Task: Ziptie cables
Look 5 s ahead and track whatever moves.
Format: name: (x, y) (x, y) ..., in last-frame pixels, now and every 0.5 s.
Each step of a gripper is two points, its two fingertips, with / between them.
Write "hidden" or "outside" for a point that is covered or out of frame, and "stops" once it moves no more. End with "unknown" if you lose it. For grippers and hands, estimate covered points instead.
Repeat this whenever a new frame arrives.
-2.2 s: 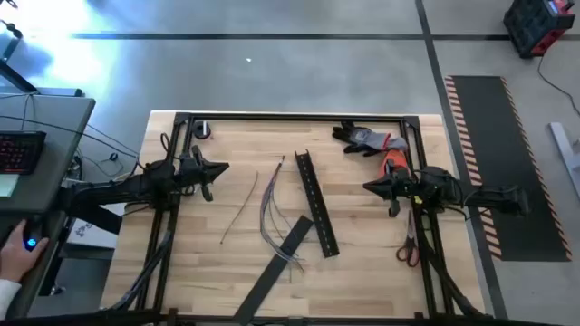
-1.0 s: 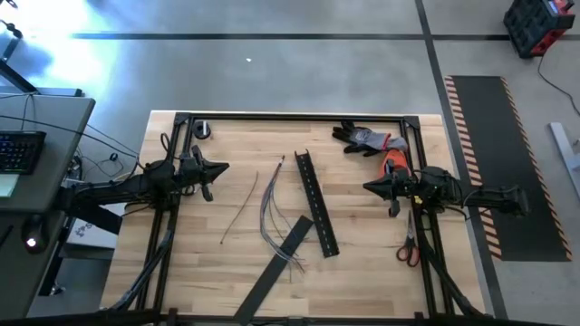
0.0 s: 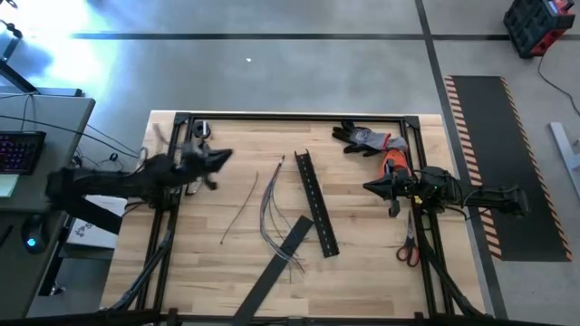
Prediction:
black slotted cable duct: (316, 204) (316, 204) (316, 204) (319, 204) (321, 191) (304, 169) (287, 147) (281, 138) stops
robot's left gripper: (236, 151)/(236, 151) (305, 174)/(303, 182) (310, 186)/(307, 192) (312, 190)/(308, 196) (308, 185)/(308, 186) (289, 150)/(289, 150) (278, 145)/(278, 146) (274, 122)/(275, 129) (269, 170)/(270, 178) (272, 194)/(275, 203) (261, 220)/(265, 230)

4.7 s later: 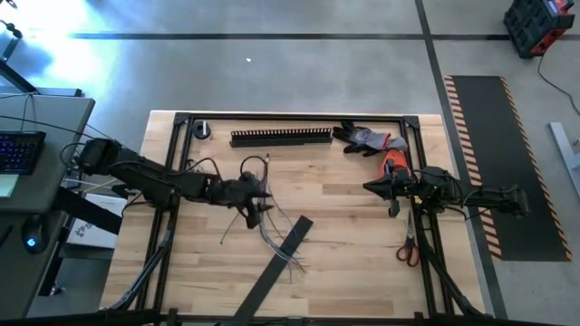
flat black duct cover: (274, 270) (274, 270) (274, 270) (275, 270) (275, 262) (275, 249) stops
robot's left gripper: (271, 199)/(273, 208) (261, 236)/(266, 244) (253, 270)/(260, 283) (260, 279)/(270, 291) (261, 270)/(271, 281) (258, 252)/(267, 261) (262, 253)/(273, 266) (259, 253)/(271, 266) stops

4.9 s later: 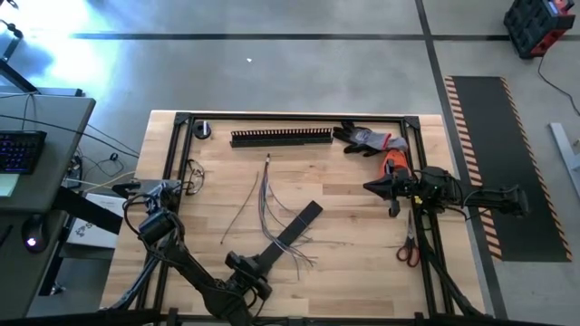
flat black duct cover: (275, 249) (275, 249) (279, 250) (292, 259) (295, 256) (295, 256) (295, 256) (294, 256) (295, 262) (304, 265) (319, 262)
robot's left gripper: (258, 256)/(269, 265) (259, 256)/(270, 266) (258, 257)/(268, 265) (265, 261)/(272, 268) (285, 264)/(292, 275) (284, 256)/(296, 270) (279, 259)/(291, 272) (281, 261)/(289, 270) (281, 264)/(290, 274) (294, 269)/(301, 281) (306, 271)/(313, 284)

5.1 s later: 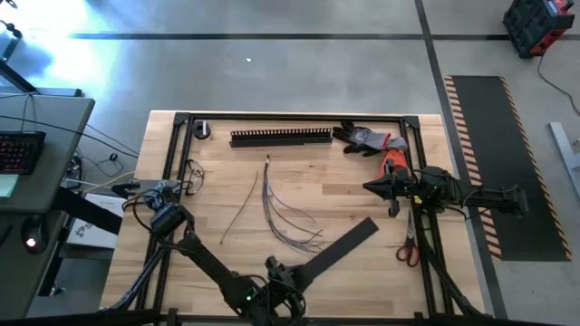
flat black duct cover: (322, 262) (320, 209) (324, 177) (338, 177) (350, 178) (352, 183) stops
robot's left gripper: (305, 266)/(313, 278) (303, 212)/(310, 223) (321, 182)/(331, 186) (330, 185)/(341, 186) (340, 189)/(351, 192) (328, 178)/(341, 186) (275, 193)/(291, 198) (253, 164)/(267, 166) (267, 159)/(279, 162) (265, 161)/(277, 164) (270, 159)/(270, 160)
robot's right gripper: (363, 186)/(363, 186) (363, 186)/(363, 186) (363, 186)/(363, 186) (363, 186)/(363, 186) (363, 186)/(363, 186) (363, 186)/(363, 186) (363, 185)/(363, 185) (368, 174)/(368, 174) stops

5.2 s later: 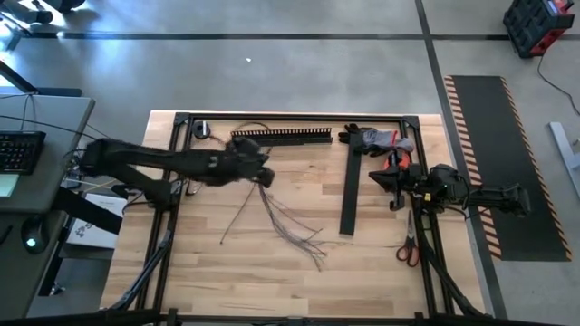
bundle of thin cables: (280, 215) (231, 195) (276, 227) (286, 234) stops
thin zip tie: (242, 208) (242, 208) (246, 204) (246, 203) (246, 203) (246, 203) (246, 203) (247, 203) (250, 203) (252, 204) (258, 191)
robot's left gripper: (267, 154)/(267, 154) (251, 164)/(251, 164) (334, 209)/(335, 209) (343, 214)/(344, 219) (277, 202)/(283, 212) (230, 220)/(236, 229) (221, 232)/(227, 238) (223, 229)/(227, 233) (226, 229)/(229, 234) (229, 234)/(229, 234) (239, 224)/(239, 224)
robot's right gripper: (368, 174)/(368, 174) (367, 176)/(367, 176) (367, 176)/(367, 176) (366, 179)/(366, 179) (353, 187)/(353, 180) (311, 181)/(311, 173) (292, 203)/(290, 194) (289, 225)/(289, 216) (288, 232)/(287, 223) (288, 233)/(288, 224) (290, 240)/(288, 230)

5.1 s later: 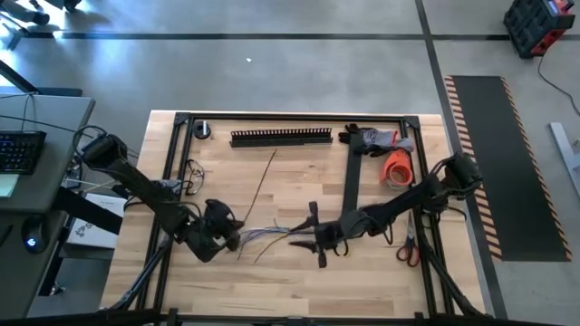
thin zip tie: (259, 187) (269, 203) (278, 218) (287, 231) (296, 239) (304, 246) (311, 252) (313, 251) (313, 248) (310, 241) (308, 233)
robot's left gripper: (244, 224)/(244, 224) (263, 241)/(263, 241) (264, 242)/(264, 242) (264, 239)/(264, 240) (267, 231)/(268, 235) (283, 236)/(285, 244) (300, 226)/(301, 237) (294, 227)/(294, 236) (296, 230)/(296, 230) (299, 233)/(299, 233) (299, 237)/(299, 246)
robot's right gripper: (288, 244)/(287, 235) (263, 240)/(262, 234) (263, 235)/(263, 234) (268, 242)/(268, 242) (303, 243)/(303, 243) (313, 277)/(313, 277) (323, 278)/(323, 278) (324, 278)/(324, 278) (319, 275)/(319, 275) (305, 262)/(305, 262) (304, 242)/(304, 242)

